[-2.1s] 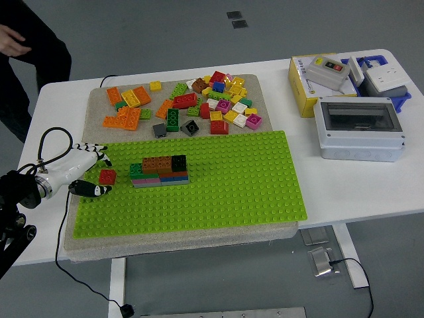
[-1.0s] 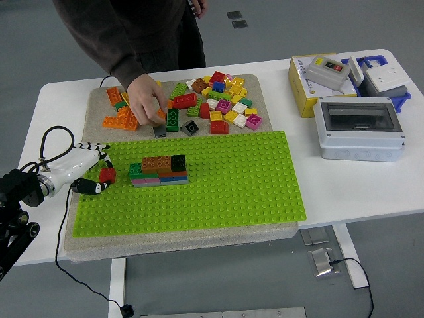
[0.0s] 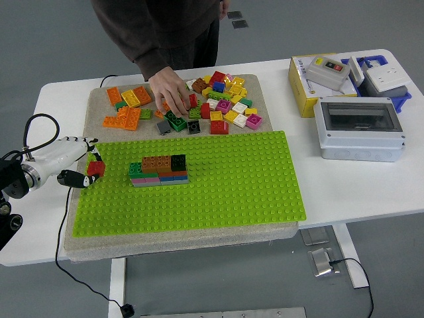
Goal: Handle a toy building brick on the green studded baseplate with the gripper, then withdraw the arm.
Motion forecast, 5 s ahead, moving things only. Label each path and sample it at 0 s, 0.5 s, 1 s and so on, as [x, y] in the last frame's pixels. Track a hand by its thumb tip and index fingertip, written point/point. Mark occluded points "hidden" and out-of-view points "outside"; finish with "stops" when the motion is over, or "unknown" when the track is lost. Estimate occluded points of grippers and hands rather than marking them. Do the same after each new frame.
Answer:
small red square brick: [96, 169] [111, 156] [128, 160] [134, 161] [133, 160] [129, 160] [134, 166] stops
long red brick: [185, 102] [130, 91] [133, 87] [122, 108] [109, 147] [109, 148] [115, 147] stops
robot hand: [99, 176]/[101, 161] [113, 163]/[115, 148] [131, 167]/[132, 152] [137, 169]/[139, 153] [136, 168]/[138, 152] [132, 167]/[134, 152] [137, 174]/[140, 158] [142, 172]/[144, 156] [142, 171]/[143, 155] [143, 173]/[144, 157] [142, 175]/[143, 158]
human hand on the left: [188, 101]/[189, 109] [138, 86]/[125, 96] [134, 82]/[127, 93] [124, 102]/[124, 116] [106, 138]/[103, 150] [112, 137]/[106, 154] [118, 137]/[110, 152] stops

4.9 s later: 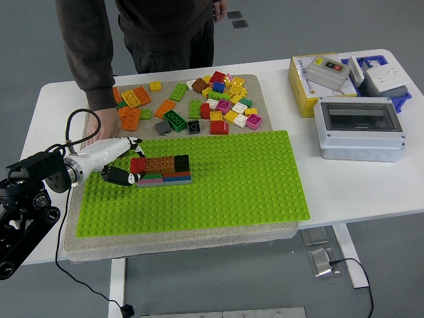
long red brick: [116, 147] [116, 147] [116, 147] [116, 147] [116, 147] [116, 148] [116, 150] [111, 152] stops
robot hand: [142, 175]/[143, 158] [142, 175]/[143, 158] [142, 174]/[143, 157] [143, 173]/[144, 157] [144, 172]/[146, 157] [142, 175]/[146, 157] [139, 175]/[143, 156] [138, 174]/[141, 156] [137, 172]/[141, 154] [133, 170]/[137, 152] [128, 168]/[132, 151]
human hand on the left: [120, 137]/[111, 153] [120, 137]/[111, 153] [120, 137]/[111, 153] [120, 137]/[111, 153] [120, 137]/[112, 153] [117, 139]/[114, 155] [116, 140]/[119, 158] [109, 141]/[110, 160] stops

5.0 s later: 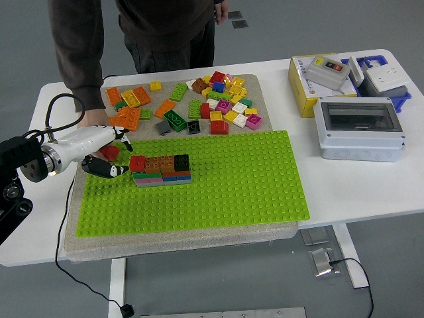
long red brick: [108, 151] [108, 151] [108, 151] [108, 151] [110, 152] [113, 152] [113, 152] [109, 176] stops
robot hand: [128, 168]/[132, 151] [129, 173]/[132, 156] [132, 176]/[134, 159] [134, 178]/[137, 163] [137, 180]/[138, 164] [135, 176]/[137, 161] [129, 167]/[131, 152] [125, 147]/[123, 132] [53, 121]/[51, 110] [48, 121]/[48, 112] [56, 127]/[57, 118]
human hand on the left: [108, 140]/[107, 160] [109, 140]/[107, 161] [109, 141]/[108, 161] [109, 141]/[109, 161] [111, 142]/[113, 161] [113, 141]/[116, 159] [111, 140]/[116, 159] [108, 162]/[117, 184] [71, 87]/[66, 94] outside outside
human hand on the right: [219, 19]/[219, 25] [219, 19]/[219, 25] [219, 19]/[219, 25] [220, 19]/[219, 25] [219, 18]/[219, 23] [214, 11]/[214, 16] [203, 3]/[203, 7] [178, 7]/[179, 11] [180, 15]/[182, 21] [168, 36]/[173, 43] outside

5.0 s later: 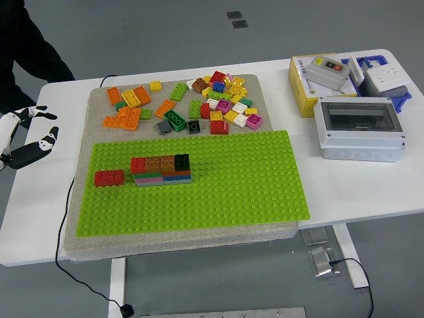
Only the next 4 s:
robot hand: [56, 127]/[57, 118] [52, 127]/[52, 118] [48, 121]/[48, 111] [51, 124]/[52, 114] [53, 127]/[54, 117] [60, 131]/[62, 120] [60, 131]/[62, 121] [58, 135]/[60, 125] [78, 148]/[82, 131]

